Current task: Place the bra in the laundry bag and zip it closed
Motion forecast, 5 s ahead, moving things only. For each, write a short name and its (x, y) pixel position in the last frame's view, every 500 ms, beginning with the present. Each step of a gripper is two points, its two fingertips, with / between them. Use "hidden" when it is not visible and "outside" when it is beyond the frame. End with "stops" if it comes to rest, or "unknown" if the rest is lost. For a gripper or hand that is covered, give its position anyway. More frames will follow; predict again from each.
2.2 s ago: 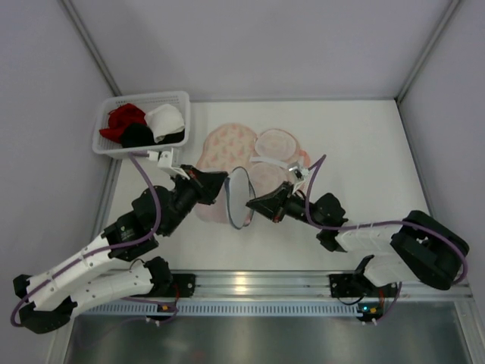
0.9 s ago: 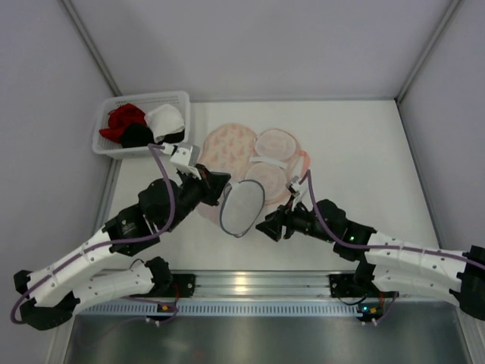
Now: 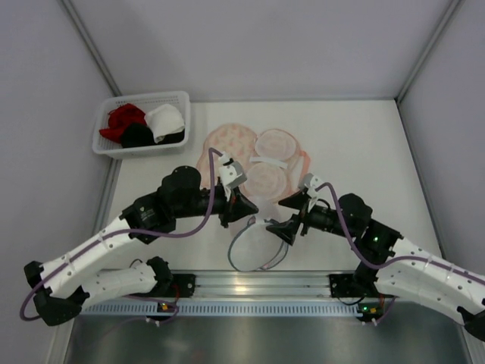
white mesh laundry bag with grey zipper: (257, 237) (251, 225) (262, 228) (262, 230) (263, 232) (263, 234) (264, 234) (259, 227) (257, 224) (258, 219) (258, 217)
robot's left gripper: (258, 210)/(258, 210) (267, 205)/(267, 205) (267, 203)/(267, 203) (265, 202)/(265, 202) (265, 207)/(265, 207) (267, 213)/(267, 213) (266, 207)/(266, 207) (265, 202)/(265, 202) (264, 198)/(264, 198) (266, 199)/(266, 199) (270, 194)/(270, 194)
robot's right gripper: (267, 226)/(278, 203) (268, 238)/(277, 221) (276, 220)/(287, 206) (272, 207)/(282, 207) (279, 197)/(289, 196) (263, 202)/(276, 200) (264, 203)/(274, 203) (268, 201)/(275, 203) (268, 204)/(278, 206) (271, 222)/(281, 213) (262, 219)/(273, 207)

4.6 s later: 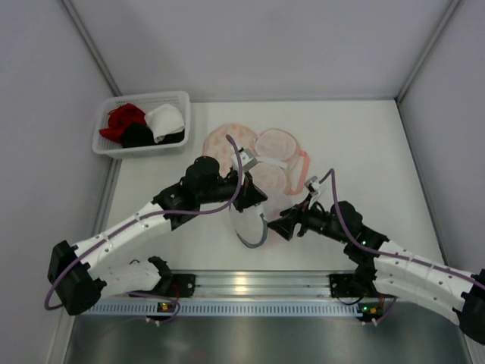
white mesh laundry bag with grey zipper: (258, 218) (258, 217) (258, 218) (258, 223) (258, 224) (256, 219) (257, 213) (257, 209) (257, 208) (258, 205) (259, 204)
robot's left gripper: (268, 198)/(268, 198) (270, 194)/(270, 194) (263, 189)/(272, 200) (243, 184)/(257, 208) (251, 202)/(259, 223) (261, 220)/(261, 220) (260, 212)/(260, 212) (259, 209)/(259, 210) (260, 206)/(261, 206) stops
robot's right gripper: (268, 224)/(279, 214) (260, 216)/(271, 206) (264, 209)/(264, 209) (262, 214)/(262, 214) (261, 218)/(261, 218) (262, 217)/(262, 217) (271, 215)/(281, 204) (275, 209)/(284, 209) (276, 197)/(282, 200) (273, 197)/(278, 200) (274, 194)/(277, 197)

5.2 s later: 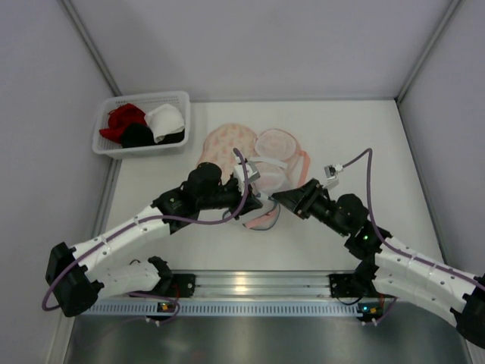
white mesh laundry bag with grey zipper: (259, 203) (260, 203) (260, 203) (260, 203) (260, 203) (261, 203) (264, 204) (279, 212) (280, 217) (278, 220) (281, 223)
robot's left gripper: (262, 205)/(262, 205) (263, 205)/(263, 205) (263, 205)/(263, 205) (263, 205)/(263, 206) (264, 206)/(264, 206) (263, 205)/(263, 205) (266, 203)/(266, 203) (255, 190)/(273, 203) (259, 172)/(272, 199) (269, 181)/(274, 210) (276, 204)/(280, 226)
robot's right gripper: (273, 194)/(277, 197) (276, 192)/(278, 195) (273, 195)/(276, 198) (273, 195)/(275, 197) (275, 193)/(276, 195) (276, 194)/(276, 194) (287, 190)/(287, 190) (294, 192)/(294, 192) (284, 195)/(284, 195) (282, 199)/(282, 199) (284, 195)/(284, 195)

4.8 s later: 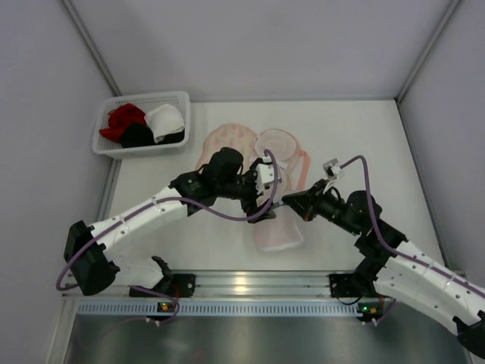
white mesh laundry bag with grey zipper: (276, 221) (290, 224) (286, 224) (283, 224) (281, 221) (278, 221) (279, 226) (271, 228) (270, 221) (277, 203) (274, 199)
robot's left gripper: (270, 190)/(276, 217) (281, 212)/(285, 227) (259, 183)/(272, 211) (262, 187)/(271, 210) (261, 183)/(271, 209) (269, 182)/(275, 212) (278, 182)/(282, 213) (285, 195)/(287, 220) (281, 197)/(284, 215) (283, 198)/(283, 198) (274, 184)/(275, 184)
robot's right gripper: (283, 197)/(283, 197) (284, 195)/(284, 195) (283, 196)/(283, 196) (282, 199)/(282, 199) (282, 198)/(282, 198) (281, 200)/(281, 200) (281, 201)/(281, 201) (282, 201)/(282, 201) (284, 201)/(284, 201) (290, 196)/(290, 196) (295, 193)/(296, 192)

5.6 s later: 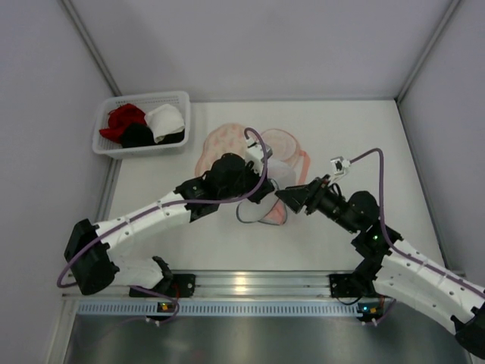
white mesh laundry bag with grey zipper: (269, 195) (270, 197) (270, 197) (270, 200) (269, 200) (267, 202) (268, 209) (271, 215) (270, 214) (266, 211) (266, 211)
robot's left gripper: (274, 188)/(274, 188) (272, 193)/(273, 193) (274, 192)/(274, 192) (276, 195)/(276, 195) (275, 194)/(276, 194) (275, 194)/(276, 194) (256, 178)/(274, 200) (260, 191)/(270, 217) (270, 202)/(270, 202) (259, 202)/(259, 202) (248, 191)/(265, 211)
robot's right gripper: (276, 191)/(285, 188) (276, 188)/(279, 189) (273, 190)/(277, 192) (275, 190)/(276, 190) (271, 190)/(274, 191) (273, 191)/(273, 191) (276, 196)/(276, 196) (276, 204)/(276, 204) (278, 206)/(278, 206) (290, 199)/(290, 199) (291, 205)/(291, 205)

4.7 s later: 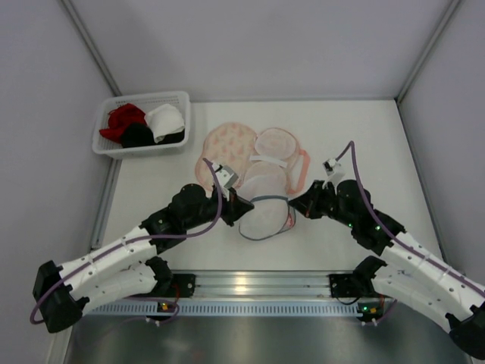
white mesh laundry bag with grey zipper: (265, 209) (266, 212) (267, 214) (269, 217) (256, 210) (243, 203) (246, 208) (250, 209) (256, 207) (258, 203) (258, 202)
robot's left gripper: (253, 205)/(253, 205) (254, 183)/(269, 206) (273, 187)/(282, 212) (283, 190)/(287, 210) (278, 202)/(278, 202) (250, 195)/(250, 196) (253, 201)/(253, 202) (257, 203)/(258, 203) (264, 200)/(264, 201) stops
robot's right gripper: (290, 202)/(290, 202) (291, 206)/(291, 206) (289, 202)/(289, 202) (288, 203)/(288, 203) (292, 199)/(292, 199) (294, 201)/(294, 201) (285, 200)/(286, 200) (279, 197)/(285, 203) (278, 187)/(281, 196) stops

